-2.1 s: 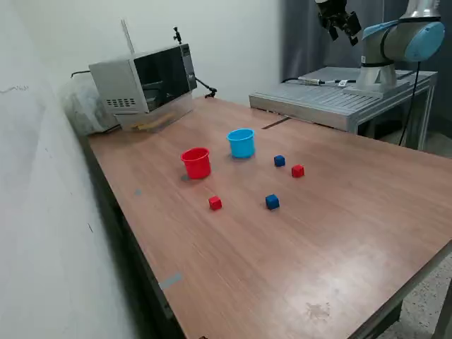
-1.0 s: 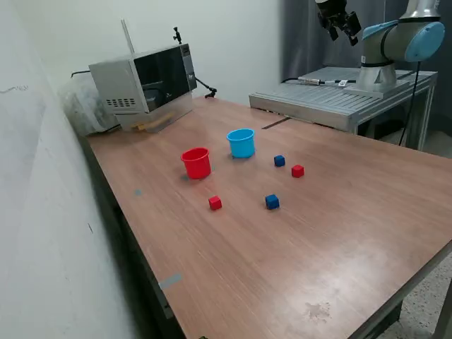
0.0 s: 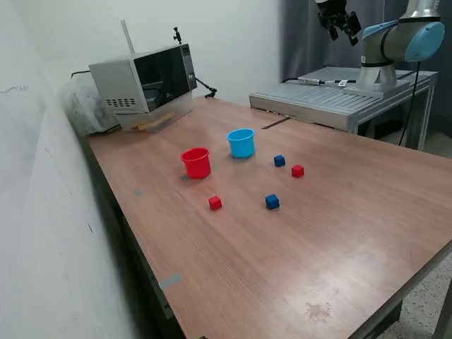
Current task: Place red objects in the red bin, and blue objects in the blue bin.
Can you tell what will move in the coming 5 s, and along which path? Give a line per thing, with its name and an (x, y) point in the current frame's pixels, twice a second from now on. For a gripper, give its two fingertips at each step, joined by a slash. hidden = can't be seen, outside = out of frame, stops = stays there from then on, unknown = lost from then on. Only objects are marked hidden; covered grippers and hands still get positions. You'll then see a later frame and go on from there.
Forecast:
gripper: (336, 38)/(354, 43) (336, 38)/(354, 43) (336, 38)/(354, 43) (336, 38)/(354, 43) (336, 39)/(354, 43) (333, 40)/(356, 44) (344, 26)/(377, 26) (328, 49)/(363, 54) (314, 94)/(350, 104) (293, 123)/(328, 137) (243, 139)/(266, 155)

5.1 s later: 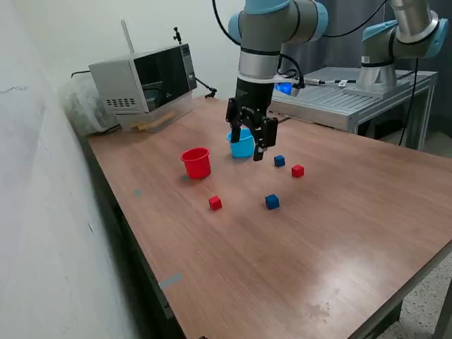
gripper: (237, 142)/(258, 158) (234, 163)/(254, 181) (232, 174)/(252, 193) (226, 180)/(246, 199) (220, 184)/(238, 203) (207, 180)/(223, 199) (210, 182)/(225, 200) (213, 184)/(230, 202) (212, 187)/(228, 205) (210, 189)/(226, 208) (217, 202)/(217, 202)

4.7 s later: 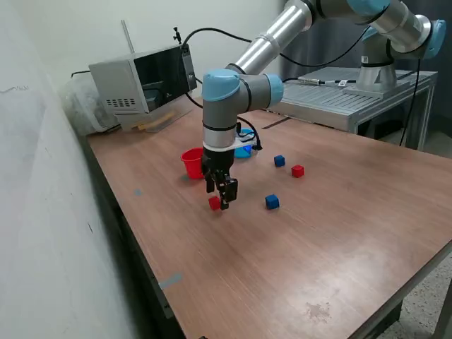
red cube: (215, 203) (216, 204) (213, 198) (198, 161) (183, 142) (183, 138) (190, 139) (194, 140) hidden hidden hidden
gripper: (210, 189)/(226, 208) (217, 202)/(217, 202) (216, 199)/(216, 199) (197, 159)/(197, 159) (183, 139)/(183, 139) (179, 133)/(179, 133) (190, 136)/(190, 136) (194, 137)/(194, 137) (193, 137)/(193, 137) (188, 126)/(195, 139) (203, 117)/(213, 130)

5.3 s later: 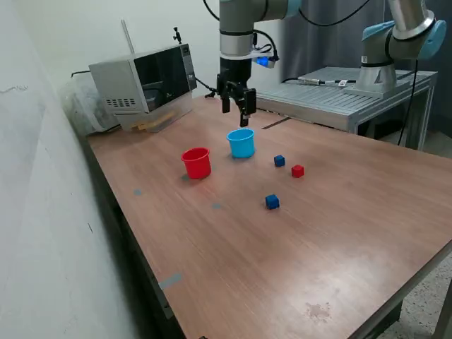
gripper: (228, 113)/(245, 125) (282, 118)/(313, 128) (303, 144)/(337, 156) (297, 170)/(328, 186) (280, 175)/(303, 193) (273, 177)/(292, 196) (276, 184)/(294, 204) (274, 188)/(292, 208) (270, 191)/(287, 211) (265, 191)/(281, 211) (262, 190)/(278, 211)

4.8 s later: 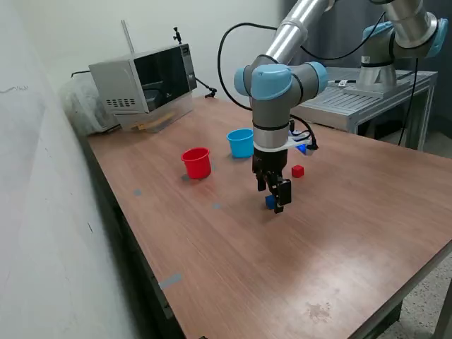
gripper: (263, 191)/(279, 211) (262, 190)/(277, 210) (261, 189)/(276, 209) (263, 184)/(278, 204) (265, 182)/(282, 201) (267, 182)/(284, 201) (268, 183)/(284, 202) (269, 185)/(287, 204) (276, 196)/(282, 203) (279, 201)/(279, 201) (275, 195)/(275, 195)

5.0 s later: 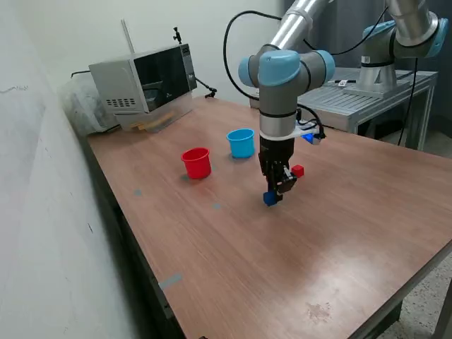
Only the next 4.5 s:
blue cube: (270, 198) (253, 167) (235, 136) (227, 118) (234, 112) (242, 112) (250, 116) (252, 119) (251, 119) (248, 119)
gripper: (275, 195)/(275, 195) (259, 157)/(259, 157) (239, 132)/(239, 132) (229, 116)/(229, 116) (238, 110)/(238, 110) (245, 112)/(245, 112) (255, 116)/(255, 116) (256, 118)/(256, 118) (253, 119)/(253, 119) (251, 118)/(251, 118)

